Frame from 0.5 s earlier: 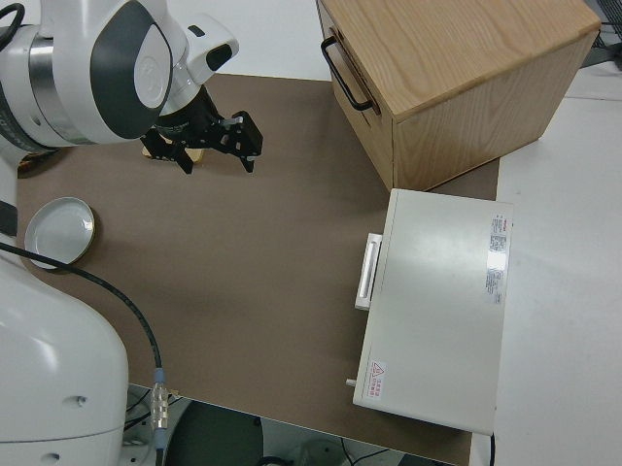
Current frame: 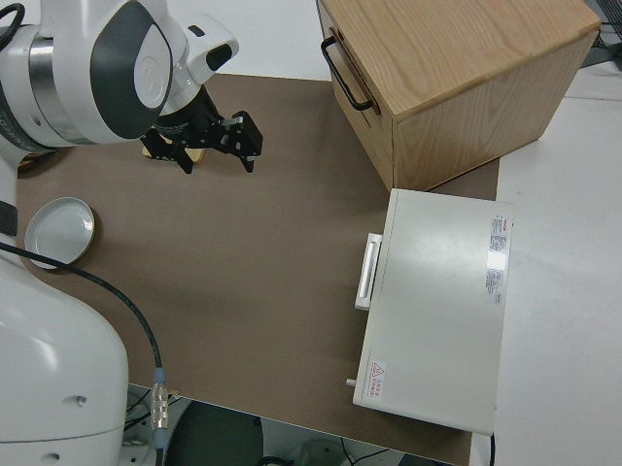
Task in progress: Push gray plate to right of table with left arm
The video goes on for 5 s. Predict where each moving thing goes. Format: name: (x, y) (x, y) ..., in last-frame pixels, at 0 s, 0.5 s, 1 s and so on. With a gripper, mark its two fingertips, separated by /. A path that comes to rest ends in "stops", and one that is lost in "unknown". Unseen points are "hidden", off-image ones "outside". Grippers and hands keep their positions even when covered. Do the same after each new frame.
gray plate: (59, 233) (59, 233) (59, 233) (59, 233) (59, 233) (60, 233) (60, 234) (60, 234) (67, 235) (91, 237) (115, 239)
left gripper: outside outside outside outside outside outside outside (36, 236)/(32, 239) (42, 238)/(38, 240) (65, 244)/(62, 246) (89, 250)/(85, 252)

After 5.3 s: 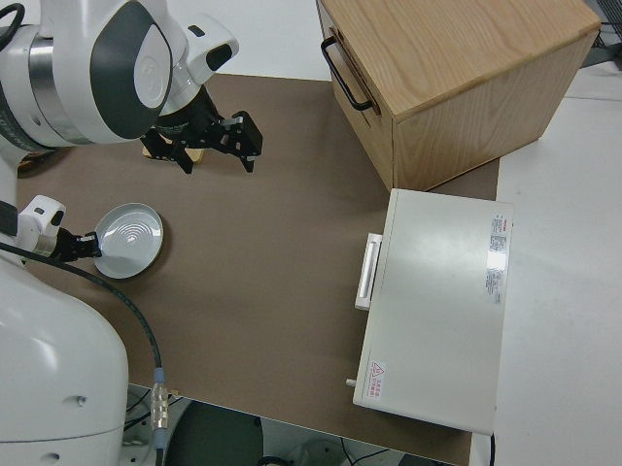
gray plate: (127, 241) (148, 243) (169, 244) stops
left gripper: (101, 253)/(97, 255) (122, 257)/(118, 259) (142, 262)/(138, 264) (149, 263)/(133, 267) (143, 253)/(117, 260) (136, 240)/(100, 250) (78, 208)/(41, 217) outside outside outside outside

